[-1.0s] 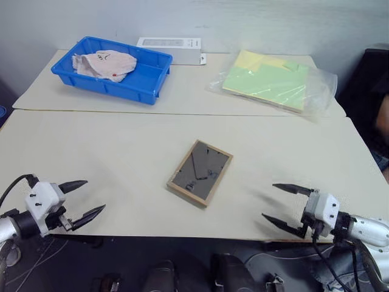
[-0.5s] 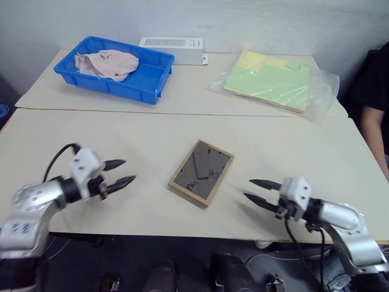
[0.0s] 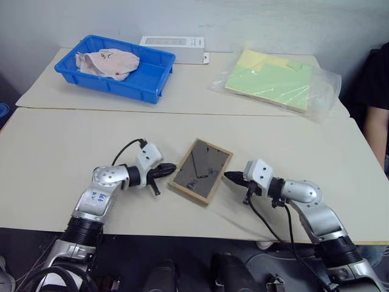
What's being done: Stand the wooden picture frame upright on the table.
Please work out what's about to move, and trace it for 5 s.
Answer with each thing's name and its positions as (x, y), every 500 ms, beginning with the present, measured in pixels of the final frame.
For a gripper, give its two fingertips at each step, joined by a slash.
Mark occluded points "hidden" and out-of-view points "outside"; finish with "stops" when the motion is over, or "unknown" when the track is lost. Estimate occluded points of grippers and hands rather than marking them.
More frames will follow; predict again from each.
wooden picture frame: (201, 173) (200, 171) (200, 171) (199, 171) (199, 170) (196, 171) (194, 169) (194, 163) (196, 155) (195, 151) (196, 158)
left gripper: (176, 166)/(176, 168) (177, 177)/(177, 179) (172, 183)/(174, 182) (180, 182)/(185, 179) (180, 182)/(185, 179) (181, 185)/(186, 183) (186, 185)/(190, 183) (190, 182)/(193, 179) (184, 175)/(189, 177) (183, 171)/(187, 175) (183, 178)/(187, 179)
right gripper: (224, 173)/(224, 175) (220, 168)/(220, 170) (222, 175)/(222, 177) (220, 178)/(220, 179) (221, 177)/(221, 178) (219, 179)/(219, 181) (216, 181)/(216, 183) (216, 174)/(215, 179) (216, 154)/(212, 169) (200, 142)/(194, 171) (209, 149)/(205, 182)

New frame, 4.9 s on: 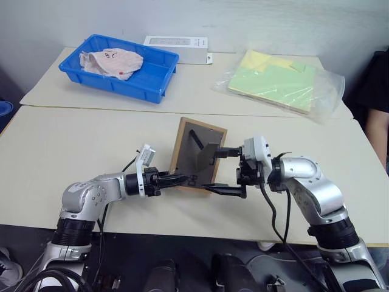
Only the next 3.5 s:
wooden picture frame: (198, 155) (191, 170) (196, 167) (197, 164) (212, 148) (219, 137) stops
left gripper: (185, 176)/(189, 178) (177, 185)/(181, 184) (184, 179)/(188, 178) (174, 172)/(181, 159) (160, 157)/(168, 170) (152, 150)/(160, 178) (148, 153)/(156, 181) (144, 156)/(153, 184)
right gripper: (204, 152)/(199, 186) (233, 139)/(228, 170) (213, 145)/(213, 162) (215, 145)/(216, 158) (218, 154)/(216, 161) (219, 159)/(215, 164) (225, 160)/(218, 173) (230, 162)/(221, 182)

